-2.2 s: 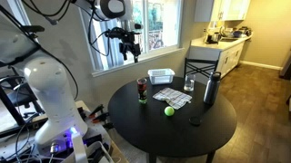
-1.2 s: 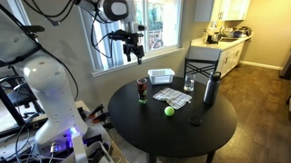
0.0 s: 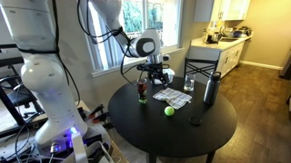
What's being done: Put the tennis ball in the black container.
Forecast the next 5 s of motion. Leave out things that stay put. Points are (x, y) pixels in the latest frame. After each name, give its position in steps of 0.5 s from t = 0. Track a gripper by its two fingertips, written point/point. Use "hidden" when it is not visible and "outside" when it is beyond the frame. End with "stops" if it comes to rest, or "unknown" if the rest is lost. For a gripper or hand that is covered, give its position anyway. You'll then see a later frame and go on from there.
gripper: (165, 89)/(154, 87) (173, 96)/(162, 93) (173, 97)/(163, 95) (172, 96)/(162, 93) (172, 97)/(162, 94) (174, 103)/(165, 98) (175, 110)/(167, 105) (174, 111)/(165, 106) (172, 111)/(163, 106) (170, 111)/(162, 107) (168, 110)/(162, 107)

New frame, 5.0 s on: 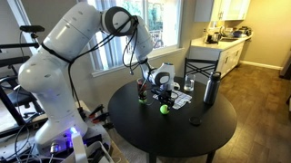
green tennis ball: (165, 109) (163, 98) (158, 86) (154, 81) (151, 78) (145, 76) (141, 76) (138, 76) (143, 77) stops
gripper: (168, 110)/(162, 107) (167, 99)/(161, 96) (161, 87)/(155, 85) (158, 81)/(151, 79) (155, 78)/(148, 77) (149, 75)/(142, 74) (142, 75)/(135, 75) (141, 75)/(134, 75) (147, 76)/(139, 76) (149, 76)/(142, 76) (146, 76)/(139, 76)

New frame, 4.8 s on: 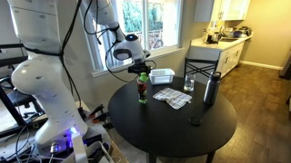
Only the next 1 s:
green tennis ball: (144, 77) (142, 80) (142, 86)

